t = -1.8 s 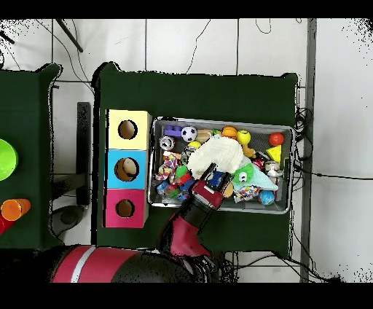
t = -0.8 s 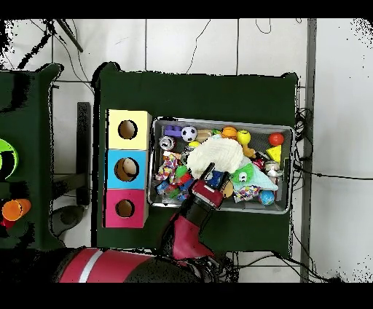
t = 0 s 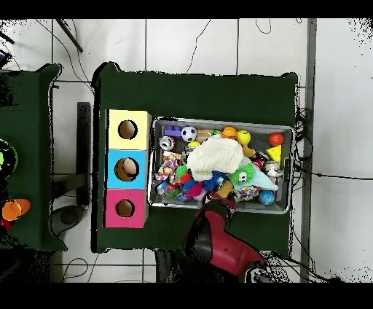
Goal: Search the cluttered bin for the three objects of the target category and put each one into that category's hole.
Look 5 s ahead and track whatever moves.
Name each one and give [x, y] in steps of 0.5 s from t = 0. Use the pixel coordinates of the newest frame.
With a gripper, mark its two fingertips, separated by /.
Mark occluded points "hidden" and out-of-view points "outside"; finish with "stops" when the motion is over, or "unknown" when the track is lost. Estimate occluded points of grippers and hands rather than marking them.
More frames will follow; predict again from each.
cream knitted cloth: [214, 156] [214, 156] [213, 156] [212, 155] [211, 155] [208, 147] [202, 137] [201, 142] [204, 150] [205, 161] [207, 171]
white cloth with colourful pattern: hidden hidden hidden hidden [227, 154] [226, 145] [221, 136] [222, 145] [224, 158] [225, 176] [225, 190]
gripper: [221, 187]/[232, 192] [220, 171]/[231, 175] [219, 162]/[230, 166] [215, 163]/[226, 167] [220, 165]/[220, 165] [216, 154]/[216, 154] [205, 138]/[205, 138] [209, 154]/[209, 154] [213, 167]/[213, 167] [208, 179]/[208, 179] [213, 190]/[213, 190]

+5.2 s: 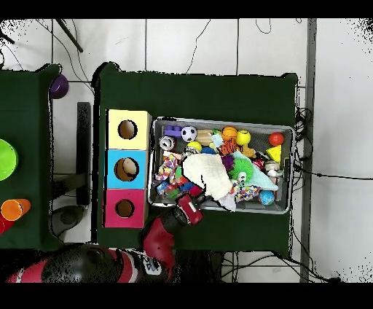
gripper: [212, 193]/[212, 193] [211, 195]/[211, 195] [206, 188]/[213, 198] [206, 188]/[213, 198] [205, 187]/[213, 196] [203, 183]/[212, 192] [198, 167]/[209, 174] [206, 177]/[215, 185] [195, 182]/[203, 191] [185, 174]/[194, 182] [185, 173]/[194, 181]

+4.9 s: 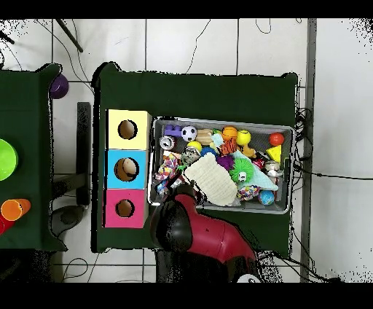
gripper: [185, 173]/[194, 181] [185, 174]/[195, 181] [187, 168]/[197, 174] [184, 169]/[194, 175] [188, 174]/[188, 174] [187, 173]/[187, 173] [182, 170]/[192, 175] [182, 168]/[192, 173] [182, 164]/[192, 169] [181, 165]/[191, 170] [184, 166]/[195, 171]

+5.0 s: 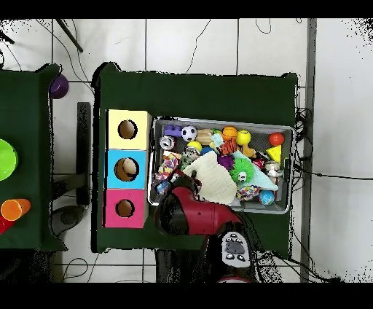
gripper: [184, 167]/[195, 172] [187, 173]/[197, 179] [195, 169]/[203, 174] [207, 172]/[207, 172] [208, 168]/[213, 171] [207, 162]/[218, 168] [187, 141]/[199, 146] [182, 143]/[194, 148] [195, 160]/[206, 167] [201, 172]/[211, 179] [198, 182]/[208, 189]

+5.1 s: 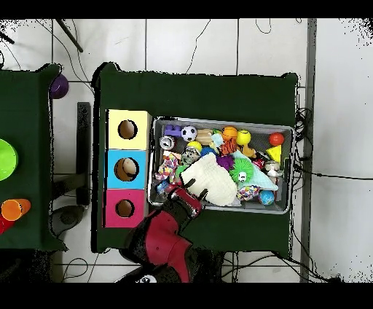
cream knitted cloth: [210, 180] [209, 183] [208, 184] [203, 181] [189, 161] [186, 156] [191, 159] [193, 159] [202, 156] [239, 161] [254, 163]
white cloth with colourful pattern: [226, 193] [227, 194] [227, 194] [221, 193] [208, 185] hidden [206, 142] [208, 143] stops
gripper: [198, 182]/[208, 189] [196, 189]/[205, 196] [198, 190]/[200, 192] [193, 185]/[193, 185] [180, 170]/[180, 170] [187, 171]/[187, 171] [194, 173]/[194, 173] [194, 173]/[194, 173] [204, 169]/[204, 169] [242, 172]/[242, 172] [263, 174]/[263, 174]

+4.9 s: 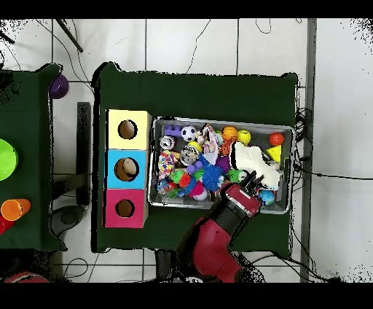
cream knitted cloth: [254, 164] [255, 154] [248, 150] stops
gripper: [263, 174]/[263, 174] [264, 166]/[269, 169] [258, 157]/[272, 165] [256, 157]/[269, 164] [232, 170]/[245, 172] [224, 153]/[237, 151] [211, 126]/[224, 123] [199, 120]/[212, 116] [196, 121]/[208, 120] [196, 129]/[208, 130] [200, 135]/[212, 137]

